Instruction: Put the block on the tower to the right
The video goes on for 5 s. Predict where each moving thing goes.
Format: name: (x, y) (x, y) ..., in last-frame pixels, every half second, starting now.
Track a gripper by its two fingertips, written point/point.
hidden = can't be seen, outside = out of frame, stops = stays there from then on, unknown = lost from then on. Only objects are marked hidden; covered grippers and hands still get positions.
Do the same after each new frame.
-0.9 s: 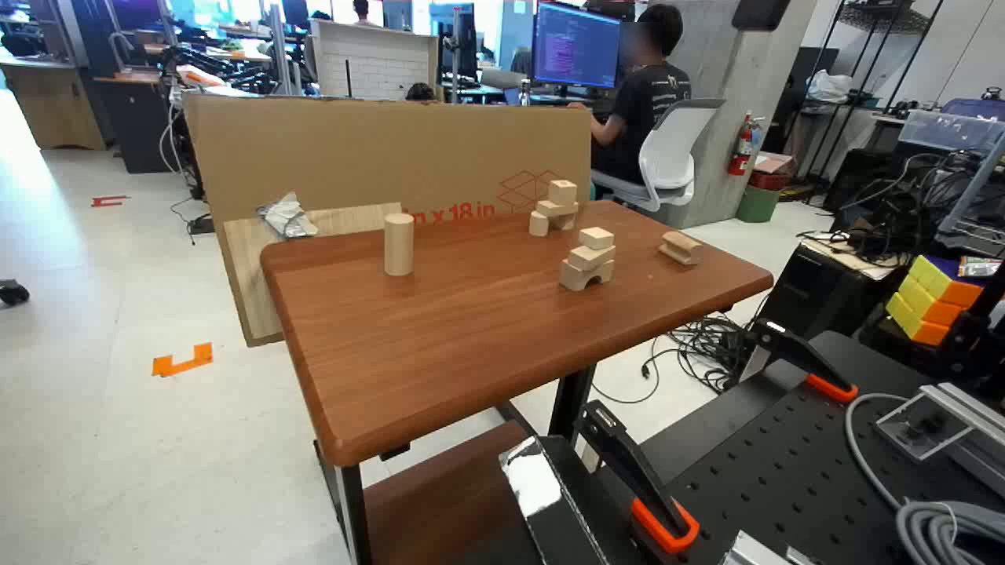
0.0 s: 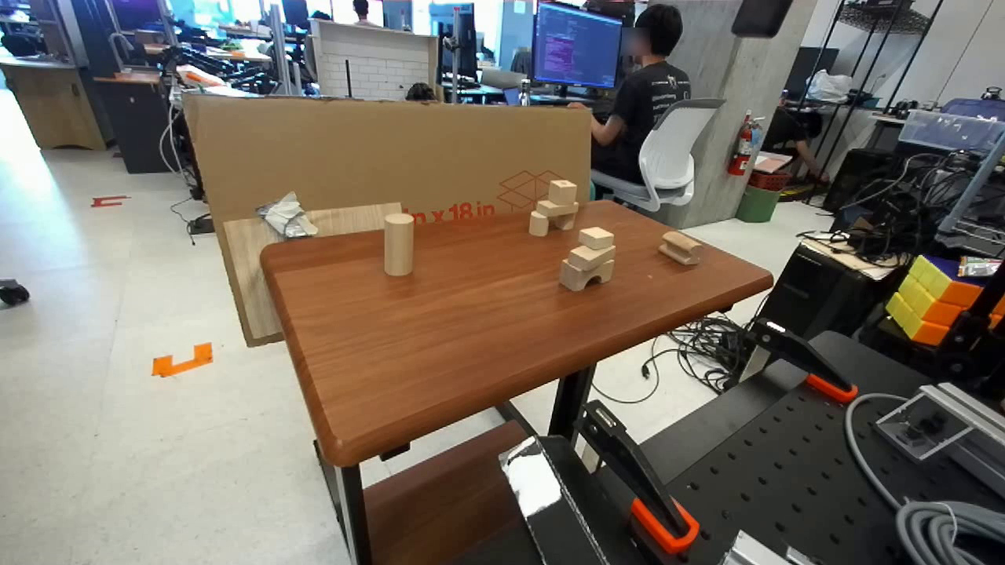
wooden arch block: (680, 248) (680, 248) (680, 248) (680, 248) (680, 248) (680, 248) (680, 248) (680, 248) (681, 248) (685, 246) (681, 224)
gripper: (760, 25)/outside (739, 85)/(628, 30) (729, 101)/(647, 73) (698, 132)/(633, 117) (700, 148)/(646, 140) (710, 181)/(661, 178) (724, 207)/(678, 210) (721, 230)/(677, 236) (715, 249)/(675, 257) (702, 261)/(685, 264) (698, 238)/(680, 240)

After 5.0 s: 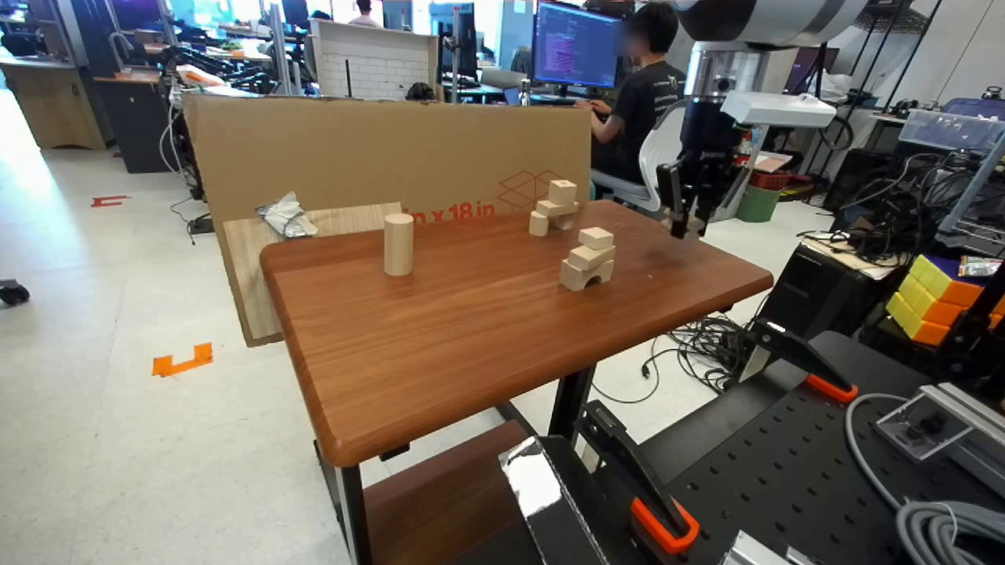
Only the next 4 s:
wooden arch block: (681, 224) (657, 197) (634, 190) (618, 200) (607, 204) (604, 212) stops
gripper: (698, 238)/(680, 240) (675, 196)/(657, 197) (649, 203)/(631, 205) (635, 216)/(616, 218) (624, 215)/(605, 220) (619, 223)/(600, 228) (626, 228)/(602, 234) (640, 214)/(590, 227) (656, 169)/(597, 178)

